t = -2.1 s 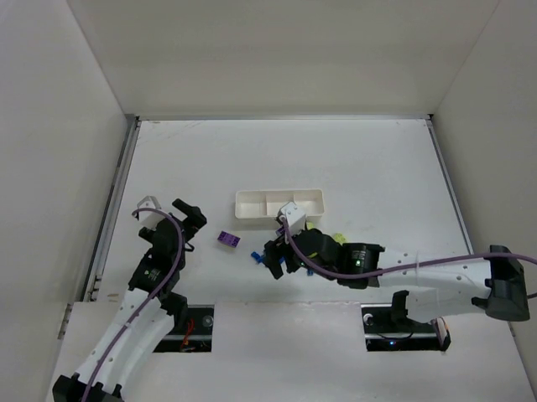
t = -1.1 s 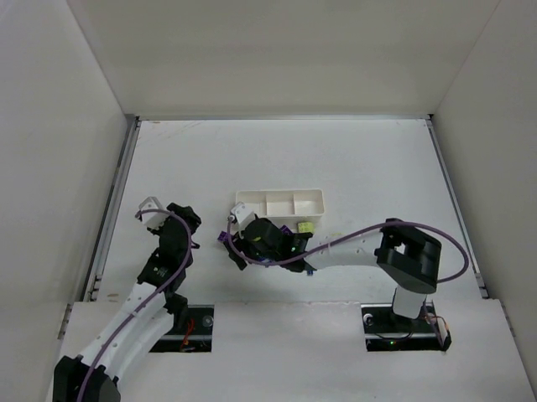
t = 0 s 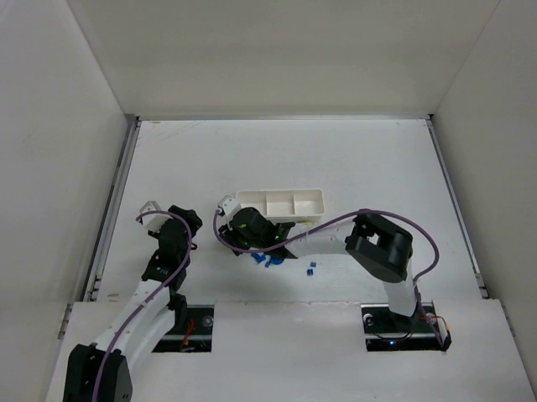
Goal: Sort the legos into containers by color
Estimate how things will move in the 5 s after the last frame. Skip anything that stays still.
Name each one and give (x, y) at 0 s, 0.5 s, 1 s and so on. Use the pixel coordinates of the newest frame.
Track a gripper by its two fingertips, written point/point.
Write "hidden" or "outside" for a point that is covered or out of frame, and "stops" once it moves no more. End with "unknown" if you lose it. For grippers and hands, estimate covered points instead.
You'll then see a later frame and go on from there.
purple rectangular brick: hidden (237, 207) (242, 193) (247, 176) (247, 181) (247, 185) (246, 189) (245, 193) (246, 195) (249, 198) (263, 193)
lime green brick: hidden hidden hidden (240, 183) (240, 187) (240, 192) (240, 195) hidden hidden (236, 193) (237, 194)
robot's left gripper: (179, 222)/(191, 210) (182, 220)/(195, 208) (211, 198)/(215, 184) (232, 197)/(229, 182) (242, 200)/(237, 184) (243, 197)/(236, 182) (245, 196)/(240, 185) (245, 199)/(240, 186) (244, 197)/(240, 188) (245, 198)/(243, 190) (232, 196)/(231, 188)
robot's right gripper: (227, 243)/(233, 236) (229, 234)/(236, 228) (249, 197)/(256, 195) (246, 182)/(253, 180) (246, 186)/(252, 184) (245, 192)/(252, 189) (244, 196)/(251, 193) (242, 201)/(251, 197) (241, 202)/(249, 197) (246, 206)/(255, 202) (259, 200)/(267, 196)

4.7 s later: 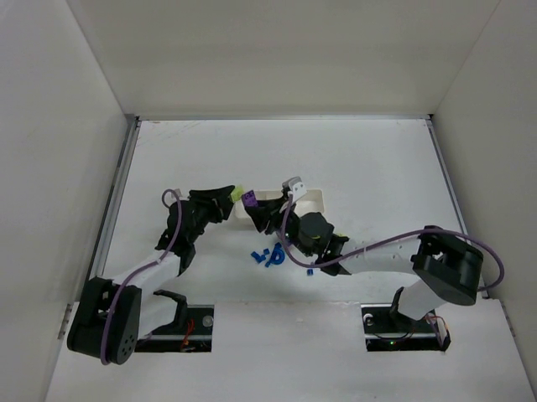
purple rectangular brick: (250, 200) (274, 187) (280, 196) (282, 204) (283, 207) (283, 207) (283, 207) (283, 207) (283, 207) (283, 207) hidden
lime green brick: (236, 193) (238, 195) (253, 204) hidden hidden hidden hidden (258, 209) hidden hidden hidden
lime green rounded brick: (336, 241) (336, 241) (336, 241) (336, 241) (336, 241) (336, 241) (336, 241) hidden hidden (315, 215) (291, 211)
robot's left gripper: (235, 195)/(233, 187) (233, 195)/(235, 188) (245, 202)/(252, 198) (243, 202)/(251, 198) (242, 198)/(251, 196) (240, 199)/(251, 197) (239, 196)/(253, 194) (243, 196)/(257, 194) (244, 198)/(257, 195) (262, 202)/(276, 200) (263, 198)/(276, 195)
robot's right gripper: (247, 206)/(254, 201) (271, 193)/(279, 190) (278, 201)/(286, 199) (277, 200)/(293, 197) (300, 198)/(313, 197) (320, 221)/(346, 224) (323, 230)/(349, 232) (328, 235)/(350, 237) (331, 239)/(344, 240) (325, 222)/(337, 224) (290, 209)/(298, 211)

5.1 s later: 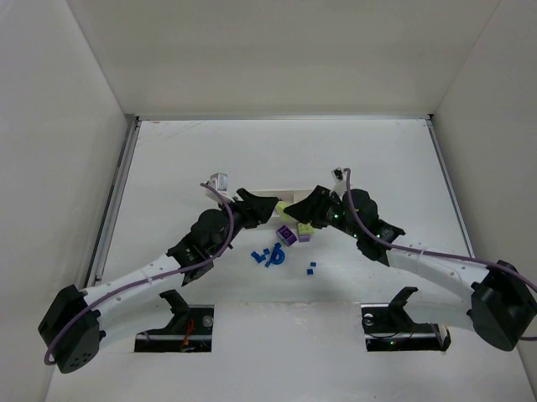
lime green rounded brick: (285, 210) (280, 207) (279, 213) (273, 211) (264, 207) (258, 209) (253, 211) stops
robot's left gripper: (262, 200)/(276, 197) (264, 203)/(276, 200) (268, 205)/(275, 203) (269, 204)/(274, 202) (254, 198)/(258, 196) (247, 198)/(252, 196) (234, 189)/(245, 184) (213, 200)/(223, 194) (218, 205)/(229, 199) (236, 208)/(247, 204) (236, 207)/(248, 203)
robot's right gripper: (285, 209)/(292, 211) (281, 205)/(287, 208) (277, 209)/(283, 211) (277, 208)/(284, 210) (280, 204)/(287, 206) (279, 207)/(286, 208) (262, 204)/(271, 205) (247, 193)/(258, 194) (270, 198)/(276, 198) (301, 234)/(319, 232) (298, 234)/(318, 231)

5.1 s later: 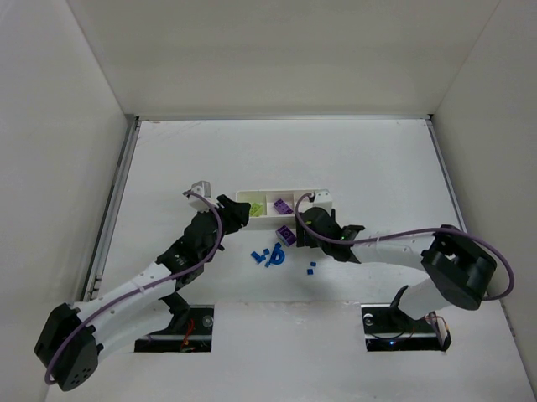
lime green square brick: hidden hidden hidden hidden (289, 204) (278, 197) (274, 195) (274, 195) (277, 198) (271, 194) hidden
purple and orange piece: hidden (304, 237) (303, 233) (300, 220) (282, 206) (269, 197) (265, 193) (264, 193) (247, 190) (234, 190) (230, 194)
robot's left gripper: (237, 207)/(248, 203) (239, 208)/(250, 205) (240, 210)/(252, 207) (249, 211)/(262, 208) (260, 200)/(272, 196) (259, 197)/(268, 192) (260, 195)/(267, 189) (262, 192)/(267, 188) (249, 193)/(253, 189) (230, 190)/(234, 185) (224, 196)/(231, 191)
robot's right gripper: (298, 234)/(318, 231) (298, 225)/(313, 224) (300, 224)/(314, 223) (301, 211)/(314, 210) (284, 194)/(292, 198) (273, 188)/(275, 194) (271, 186)/(270, 193) (271, 186)/(270, 193) (275, 190)/(274, 197) (267, 187)/(270, 193) (248, 189)/(259, 192)

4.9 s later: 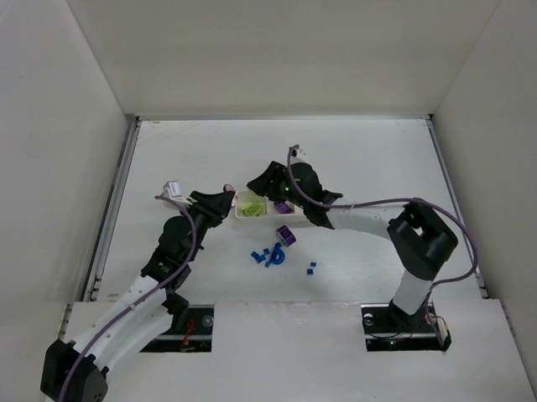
purple and orange piece: (230, 194) (228, 195) (239, 197) (269, 191) (285, 188) (282, 196) (281, 199) (281, 199) (281, 199) hidden hidden
purple rounded brick: (286, 235) (286, 235) (286, 235) (286, 235) (286, 235) hidden hidden hidden (284, 204) (276, 198) (270, 195)
small lime green brick: hidden hidden hidden hidden hidden hidden hidden hidden (275, 205) (266, 199) (260, 196)
robot's left gripper: (225, 195)/(231, 191) (222, 197)/(228, 193) (232, 201)/(239, 197) (269, 192)/(279, 190) (278, 190)/(288, 188) (262, 189)/(277, 186) (241, 207)/(254, 203) (242, 209)/(256, 204) (256, 202)/(265, 196) (256, 202)/(263, 195) (254, 199)/(259, 194)
robot's right gripper: (249, 185)/(259, 188) (245, 191)/(259, 194) (263, 194)/(271, 196) (301, 204)/(310, 205) (291, 226)/(308, 224) (278, 235)/(297, 231) (277, 236)/(291, 232) (283, 219)/(293, 218) (278, 199)/(283, 202) (270, 191)/(271, 195) (267, 191)/(266, 197)

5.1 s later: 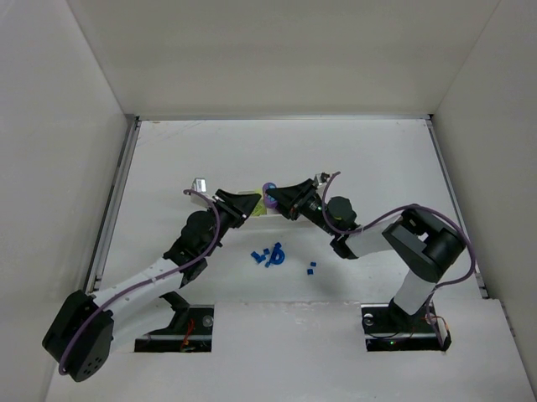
purple rounded brick: (270, 195) (270, 196) (269, 196) (276, 201) (283, 200) (282, 202) (276, 198) (270, 198) hidden hidden (273, 204)
robot's left gripper: (254, 198)/(259, 194) (254, 197)/(260, 192) (256, 197)/(260, 192) (250, 196)/(255, 192) (248, 190)/(256, 187) (248, 191)/(258, 188) (242, 194)/(255, 192) (234, 191)/(249, 187) (232, 198)/(246, 194) (231, 199)/(245, 194) (243, 212)/(251, 210)
robot's right gripper: (267, 191)/(266, 197) (267, 191)/(266, 197) (266, 192)/(265, 198) (275, 196)/(274, 202) (281, 196)/(283, 200) (280, 200)/(286, 202) (272, 195)/(279, 196) (266, 197)/(274, 198) (271, 198)/(280, 199) (267, 201)/(283, 201) (277, 212)/(280, 212)

